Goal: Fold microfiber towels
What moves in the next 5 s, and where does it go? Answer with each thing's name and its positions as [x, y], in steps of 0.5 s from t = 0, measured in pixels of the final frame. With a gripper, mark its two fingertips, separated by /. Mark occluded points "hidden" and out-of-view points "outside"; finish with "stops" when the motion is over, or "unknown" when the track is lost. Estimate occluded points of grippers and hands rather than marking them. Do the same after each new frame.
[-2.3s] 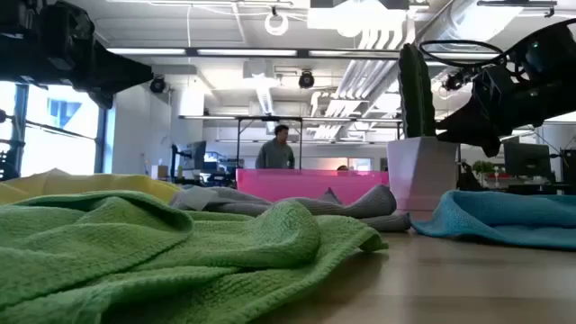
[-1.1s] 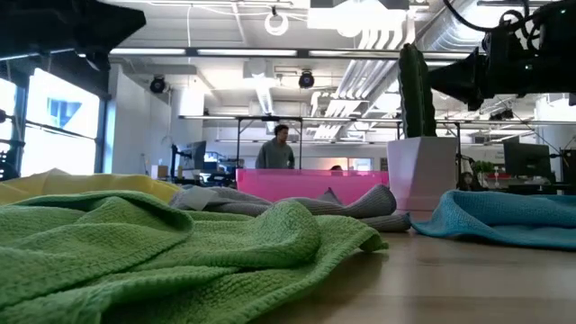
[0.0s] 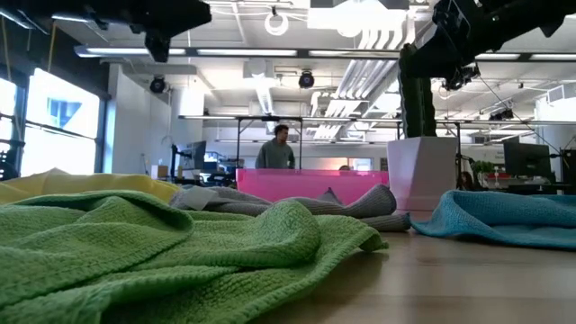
green microfiber towel: [155, 255] [155, 255] [155, 255] [155, 255] [155, 255] [155, 255] [155, 255] [124, 257] [57, 233] [24, 219] [5, 209]
blue microfiber towel: [508, 218] [508, 218] [508, 219] [508, 221] [535, 218] [551, 215] stops
robot's left gripper: [213, 11]/[212, 4] outside outside outside outside outside [201, 139]/[186, 128] [46, 280]/[13, 287] outside outside outside
robot's right gripper: [400, 69]/[400, 77] [402, 81]/[400, 93] [490, 130]/[479, 148] [541, 205]/[514, 208] outside outside [504, 109]/[482, 113] [498, 100]/[473, 105] [493, 96]/[468, 102] [493, 97]/[468, 102] [435, 76]/[420, 82]

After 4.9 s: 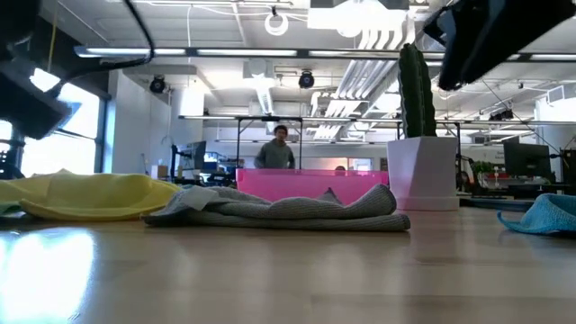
gray microfiber towel: [284, 210] [284, 210] [284, 210] [284, 210] [284, 210] [285, 206] [278, 190] [271, 177] [262, 173] [252, 174] [242, 174]
robot's left gripper: outside [100, 126]/[93, 127] [200, 140]/[195, 147] [175, 197]/[167, 213] [174, 210]/[171, 218] [189, 178]/[189, 178] [217, 108]/[217, 108] [210, 79]/[210, 79] [175, 66]/[175, 66] [148, 67]/[148, 67] [142, 67]/[142, 67]
robot's right gripper: [455, 82]/[436, 88] [376, 79]/[371, 85] [356, 132]/[347, 132] [347, 126]/[338, 126] [346, 126]/[338, 126] [344, 124]/[335, 124] [299, 106]/[286, 108] [263, 169]/[256, 160] [274, 180]/[262, 173] [276, 218]/[268, 210] [264, 206]/[256, 196]

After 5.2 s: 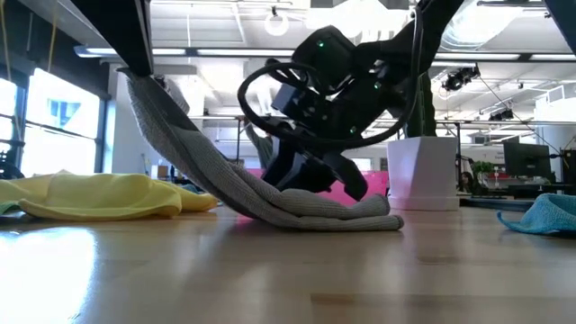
gray microfiber towel: [238, 175] [238, 174] [243, 170] [268, 153] [294, 136] [293, 123] [304, 135] [331, 153] [345, 175] [335, 198] [326, 201]
robot's left gripper: [142, 67]/[142, 67] [145, 67]/[145, 67] [152, 66]/[152, 66] [171, 70]/[171, 70] [226, 21]/[226, 21] [236, 3]/[236, 3] [228, 26]/[228, 26] [192, 17]/[192, 17] [195, 85]/[195, 85] [208, 118]/[208, 118] [207, 118]/[207, 118]
robot's right gripper: [264, 205]/[256, 195] [267, 206]/[260, 197] [270, 205]/[270, 205] [313, 144]/[313, 143] [349, 71]/[349, 71] [342, 42]/[342, 42] [380, 62]/[380, 62] [467, 73]/[467, 73] [526, 181]/[526, 181] [460, 176]/[442, 175] [359, 132]/[341, 137]

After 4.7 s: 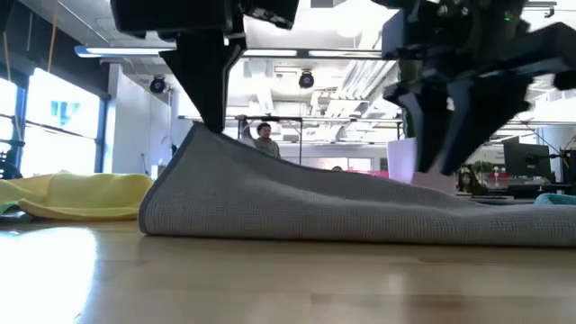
gray microfiber towel: [328, 203] [326, 201] [326, 200] [326, 198] [326, 198] [326, 198] [326, 197] [330, 193] [338, 190] stops
robot's left gripper: [211, 124]/[211, 124] [215, 114]/[215, 114] [215, 112]/[215, 112] [220, 108]/[220, 108] [219, 107]/[219, 107] [217, 108]/[217, 108] [221, 106]/[221, 106] [224, 104]/[224, 104] [221, 104]/[221, 104] [215, 107]/[215, 107] [215, 107]/[215, 107]
robot's right gripper: [436, 174]/[415, 172] [347, 143]/[330, 151] [368, 172]/[348, 181] [298, 150]/[285, 157] [406, 208]/[386, 217] [452, 175]/[427, 187] [315, 130]/[299, 138] [376, 163]/[352, 177] [515, 174]/[483, 196] [528, 178]/[496, 200] [523, 180]/[514, 186]

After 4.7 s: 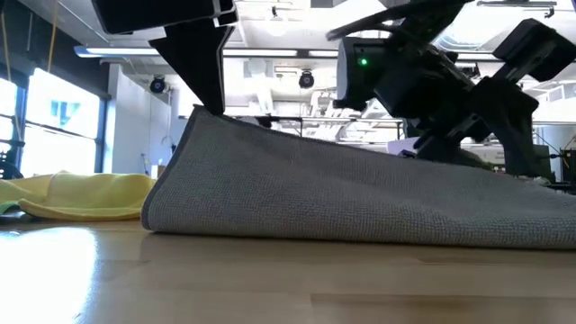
gray microfiber towel: [340, 191] [335, 193] [329, 195] [324, 196] [321, 197] [330, 205] [339, 212] [340, 215] [341, 215] [341, 216] [334, 217]
robot's left gripper: [214, 107]/[214, 107] [220, 106]/[220, 106] [233, 113]/[233, 113] [238, 122]/[238, 122] [237, 132]/[237, 132] [241, 158]/[241, 158] [250, 176]/[250, 176] [248, 178]/[248, 180] [237, 170]/[236, 183] [235, 159]/[232, 167] [237, 198]/[237, 203]
robot's right gripper: [536, 179]/[510, 197] [517, 191]/[516, 191] [482, 210]/[482, 210] [451, 218]/[451, 218] [425, 204]/[425, 204] [427, 204]/[427, 204] [432, 204]/[432, 204] [445, 199]/[433, 200] [465, 175]/[450, 178] [432, 184]/[421, 186] [442, 193]/[426, 192]

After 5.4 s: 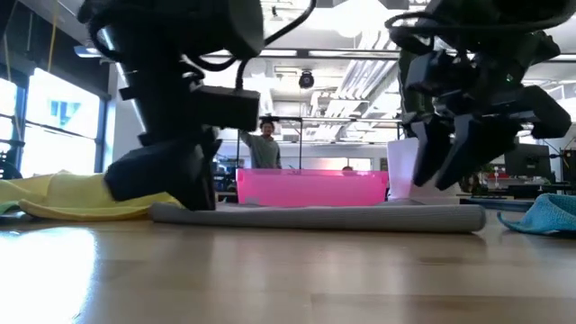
gray microfiber towel: [320, 217] [301, 215] [352, 224] [368, 227] [373, 228] [373, 229] [373, 229] [369, 225] [367, 219] [382, 200] [396, 181]
robot's left gripper: [206, 207]/[203, 214] [226, 177]/[222, 185] [328, 115]/[331, 114] [401, 115]/[405, 114] [438, 88]/[447, 87] [448, 97]/[465, 101] [467, 188]/[486, 217] [435, 228]/[446, 249] [449, 188]/[450, 188] [441, 129]/[441, 129] [444, 73]/[444, 73]
robot's right gripper: [433, 188]/[413, 185] [408, 213]/[392, 204] [470, 223]/[445, 224] [533, 197]/[485, 198] [574, 199]/[520, 200] outside/[530, 203] outside/[539, 206] outside/[541, 206] [547, 196]/[494, 191] [502, 122]/[451, 124] [482, 143]/[442, 145]

